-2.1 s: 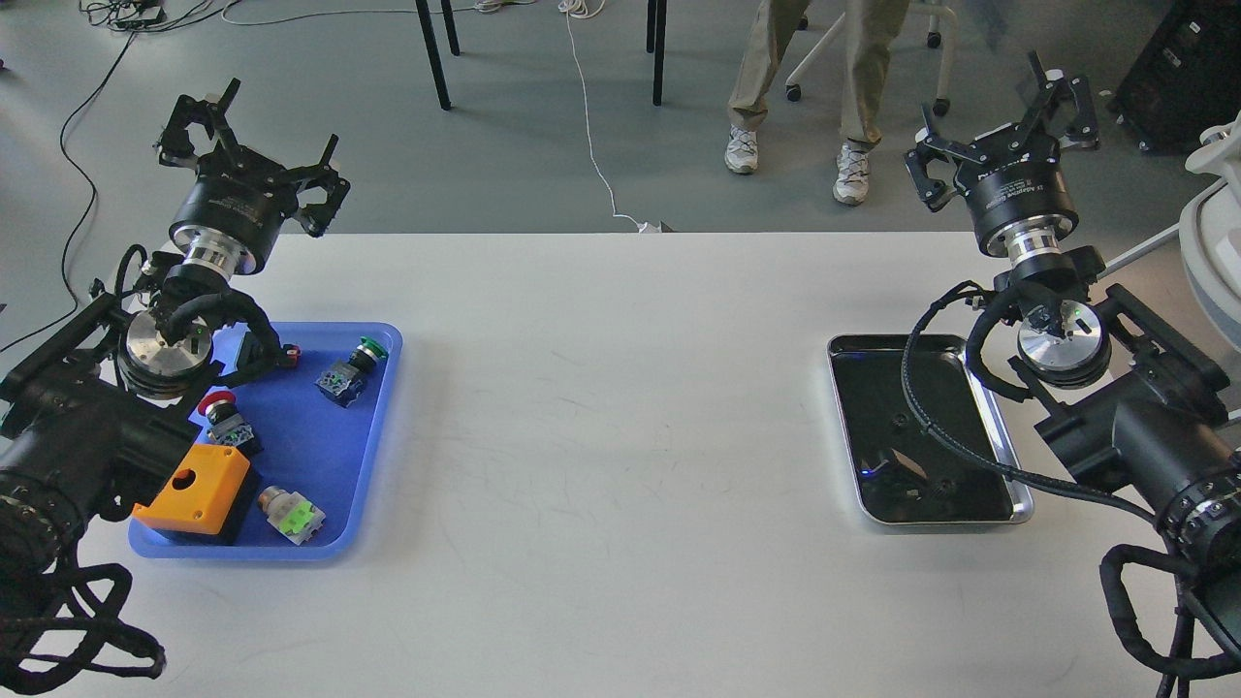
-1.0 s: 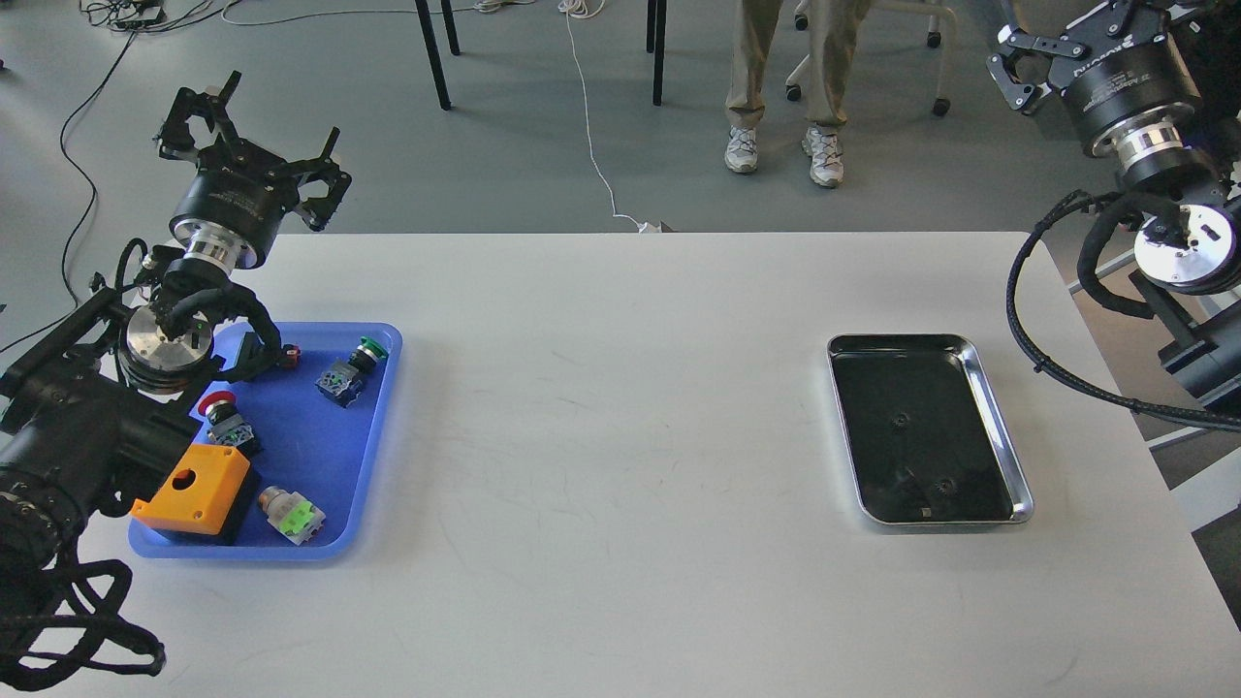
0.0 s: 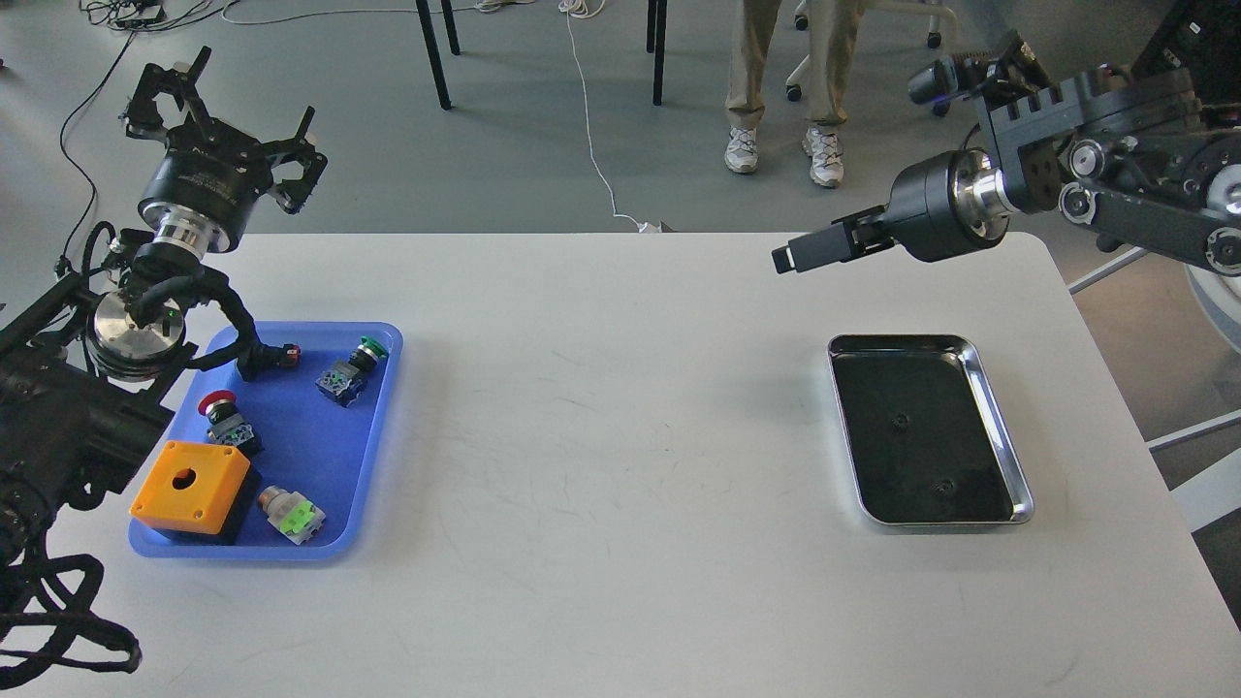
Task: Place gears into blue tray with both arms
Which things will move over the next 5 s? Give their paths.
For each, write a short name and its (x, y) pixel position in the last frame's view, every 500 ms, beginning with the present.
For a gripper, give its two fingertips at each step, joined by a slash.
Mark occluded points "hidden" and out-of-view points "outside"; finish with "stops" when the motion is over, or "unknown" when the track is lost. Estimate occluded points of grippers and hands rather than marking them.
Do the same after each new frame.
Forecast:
small black gear: (902, 419) (902, 419) (902, 419) (902, 419) (902, 419) (901, 419) (898, 417) (873, 395) (735, 317) (637, 359) (597, 436)
robot's left gripper: (206, 61)/(302, 112) (200, 64)/(297, 114) (196, 66)/(292, 117) (193, 68)/(289, 118) (193, 68)/(289, 118) (192, 68)/(289, 118) (191, 68)/(287, 118) (176, 64)/(274, 115) (171, 62)/(269, 114) (134, 56)/(236, 110) (135, 63)/(236, 116)
robot's right gripper: (781, 264)/(843, 244) (848, 390)/(891, 353) (871, 423)/(905, 392) (895, 429)/(924, 403) (889, 430)/(915, 407) (888, 435)/(911, 415) (890, 428)/(903, 417) (901, 400)/(912, 390) (760, 300)/(770, 288) (576, 405)/(583, 392) (565, 472)/(573, 458)

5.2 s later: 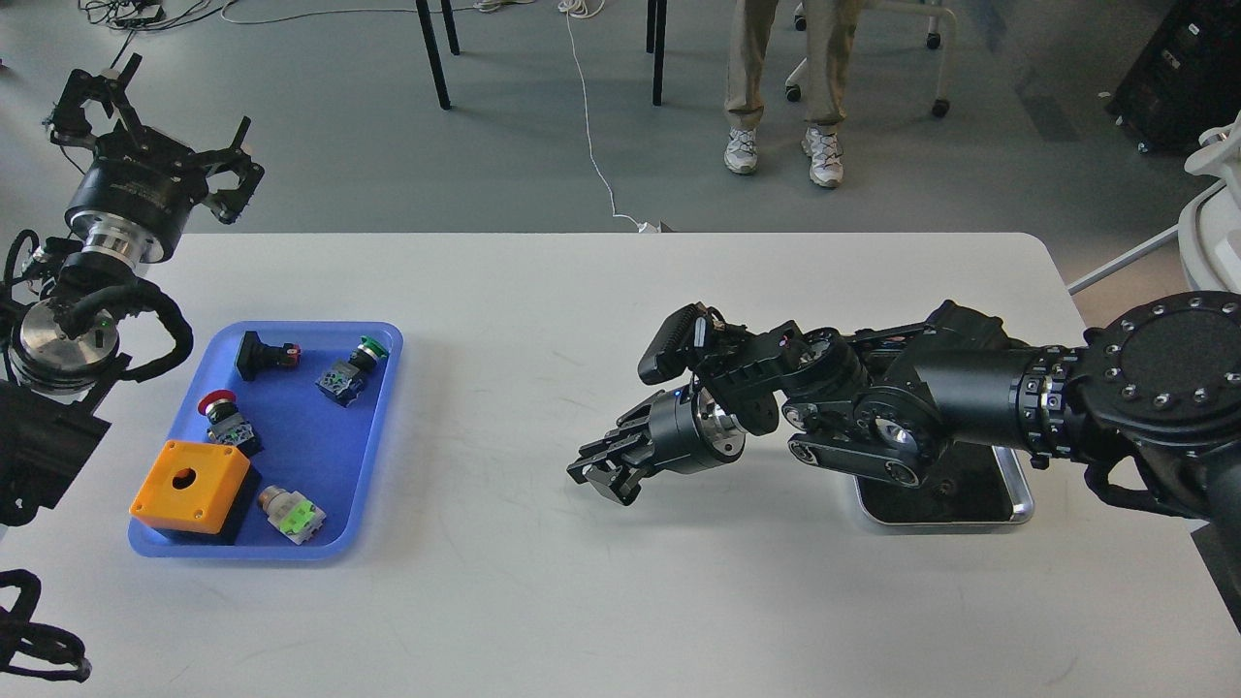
robot's left gripper: (136, 68)/(237, 121) (137, 69)/(238, 122) (135, 69)/(236, 122) (141, 66)/(241, 120) (213, 31)/(296, 108) (279, 2)/(344, 94) (280, 3)/(344, 95) (324, 13)/(377, 107) (483, 66)/(500, 155) (677, 228)/(631, 248) (729, 294)/(671, 280)
robot's right gripper: (577, 477)/(586, 462) (583, 494)/(604, 461) (519, 440)/(563, 394) (602, 222)/(653, 211) (751, 37)/(778, 87) outside/(860, 59) outside/(860, 59) outside/(889, 64) outside/(1000, 65) (1102, 49)/(1017, 121) (1089, 81)/(1005, 150)

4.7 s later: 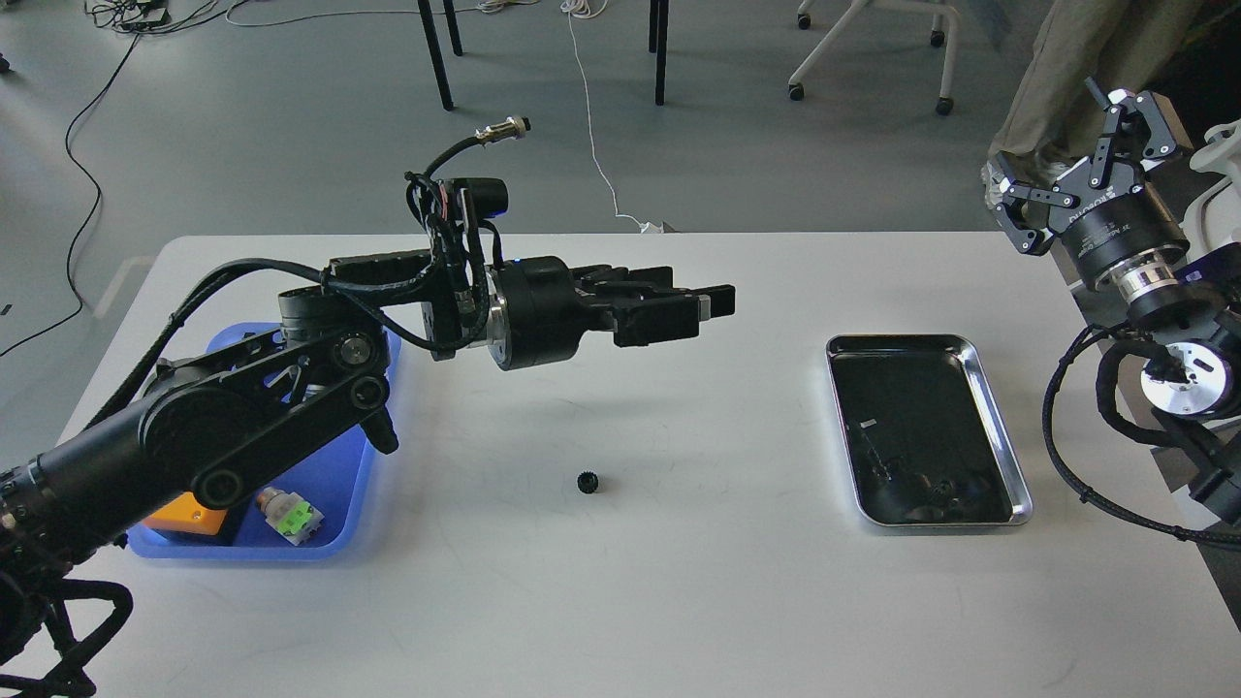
small black gear: (589, 481) (589, 481) (589, 481) (589, 481) (589, 481) (589, 481) (589, 481) (589, 481) (589, 481) (579, 453) (544, 409)
robot's left gripper: (728, 293)/(671, 279) (729, 294)/(671, 280) (729, 294)/(671, 280) (738, 468)/(689, 406) (683, 496)/(644, 429) (630, 490)/(607, 449) (611, 502)/(591, 466) (601, 495)/(584, 468) (588, 484)/(581, 471) (588, 479)/(583, 471) (547, 399)/(541, 392)

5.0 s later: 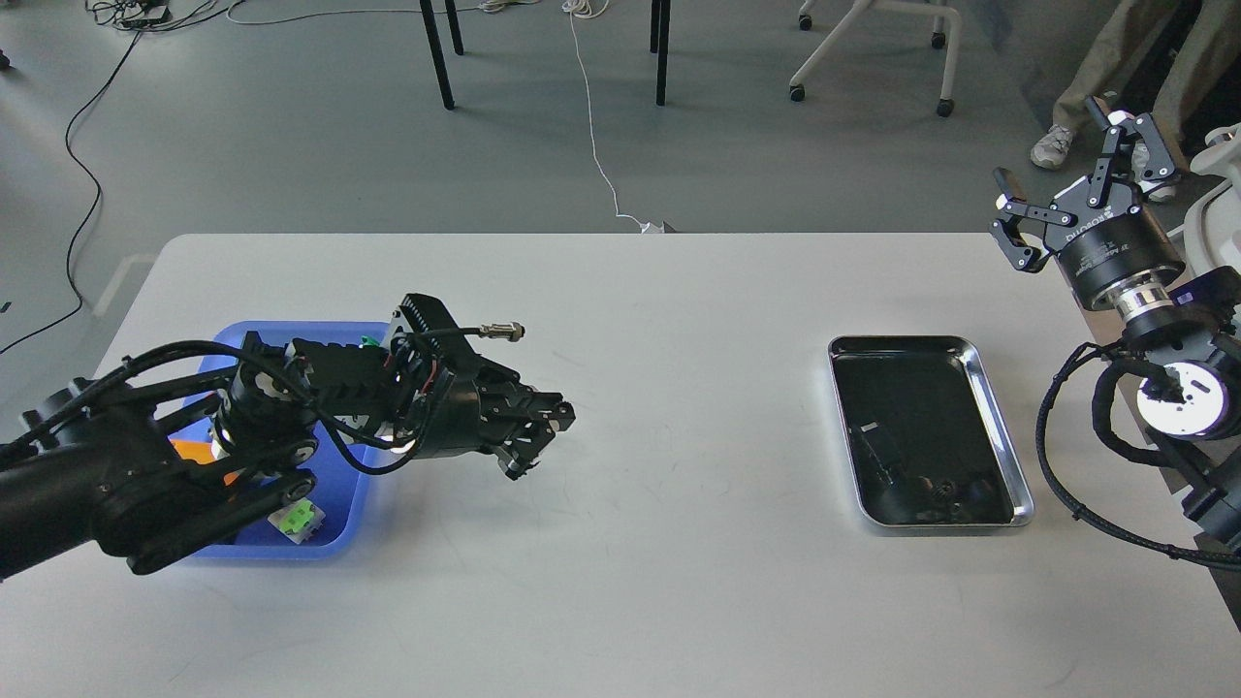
small black gear: (564, 413) (353, 370) (317, 402) (298, 414) stops
robot's left gripper: (563, 414)/(557, 406) (355, 367)/(348, 361) (306, 412)/(299, 407) (308, 419)/(281, 404) (327, 378)/(275, 355) (281, 78)/(268, 137) outside/(276, 25) outside/(280, 41) outside/(269, 40) outside/(266, 46) outside/(268, 54)
robot's right gripper: (1089, 101)/(1003, 167) (1087, 99)/(1001, 164) (1087, 94)/(1001, 160) (1088, 94)/(1002, 160) (1091, 92)/(1004, 158) (1149, 62)/(1055, 133) outside/(1105, 48) (921, 28)/(925, 101) (858, 330)/(914, 311) (927, 459)/(975, 414) (942, 487)/(978, 454)

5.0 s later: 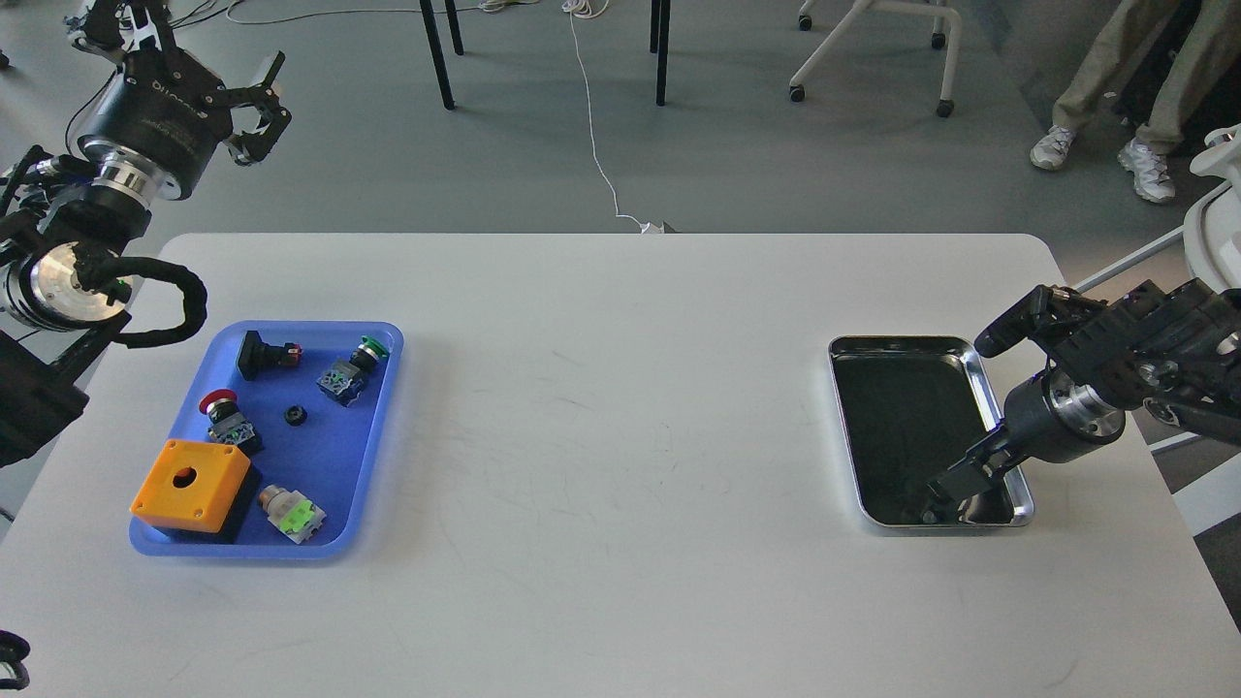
small black gear: (944, 485) (944, 485) (944, 485) (944, 485) (944, 485) (944, 485) (926, 473) (823, 417) (694, 393) (625, 435) (573, 466)
robot's left gripper: outside/(268, 54) outside/(269, 61) outside/(269, 63) outside/(255, 61) outside/(253, 60) outside/(248, 64) outside/(245, 66) outside/(237, 60) outside/(240, 62) outside/(243, 66) outside/(257, 72)
robot's right gripper: (941, 487)/(977, 454) (911, 503)/(939, 475) (917, 504)/(945, 476) (927, 498)/(949, 475) (931, 500)/(949, 482) (937, 498)/(950, 485) (943, 483)/(955, 471) (874, 363)/(886, 351) (684, 404)/(693, 390) (589, 484)/(598, 469) (572, 473)/(581, 457)

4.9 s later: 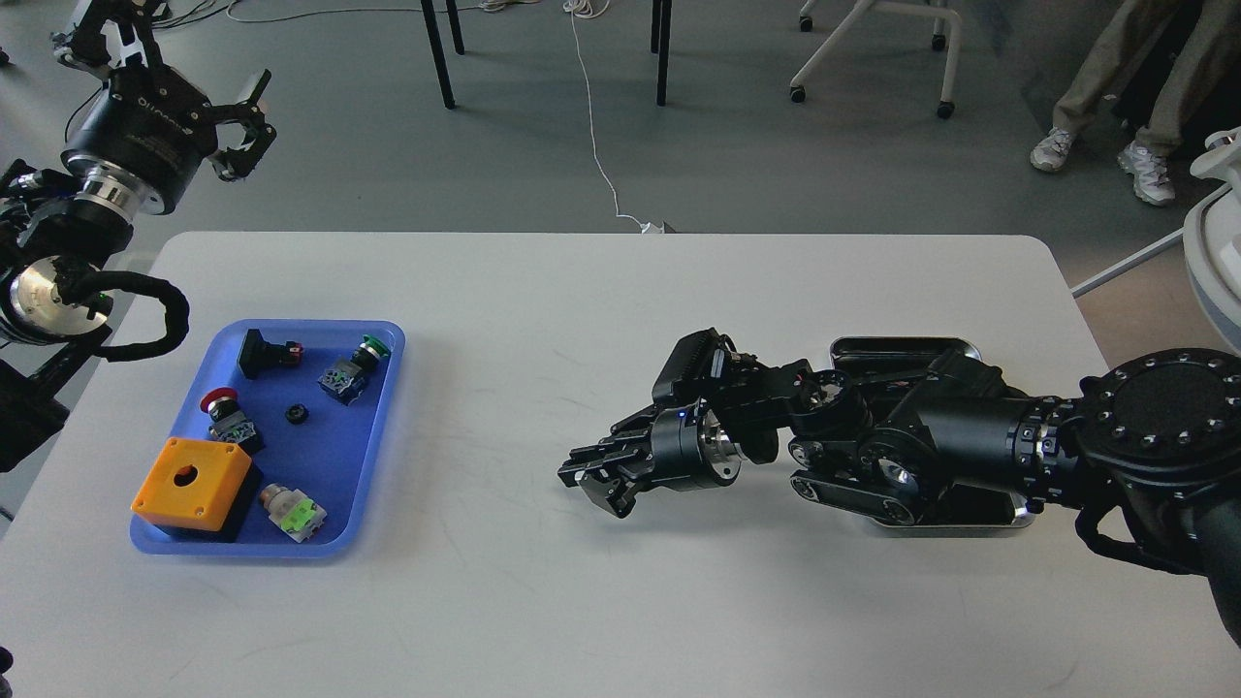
small black gear: (570, 469) (584, 455) (584, 451) (584, 450) (584, 450) (584, 450) (584, 450) (584, 450) (586, 449) (584, 450) hidden
robot's left gripper: outside/(256, 72) outside/(253, 70) outside/(248, 69) outside/(235, 60) outside/(264, 65) (352, 1)/(384, 93) (354, 2)/(385, 94) (401, 17)/(422, 105) (509, 60)/(512, 137) (608, 163)/(573, 198) (703, 411)/(656, 361)
robot's right gripper: (567, 479)/(577, 464) (578, 468)/(590, 449) (573, 483)/(598, 444) (496, 346)/(547, 310) (710, 103)/(753, 131) (903, 8)/(901, 82) (905, 8)/(903, 82) (939, 11)/(921, 91) (1058, 11)/(994, 94) (1092, 18)/(1011, 98) (1087, 125)/(1004, 189)

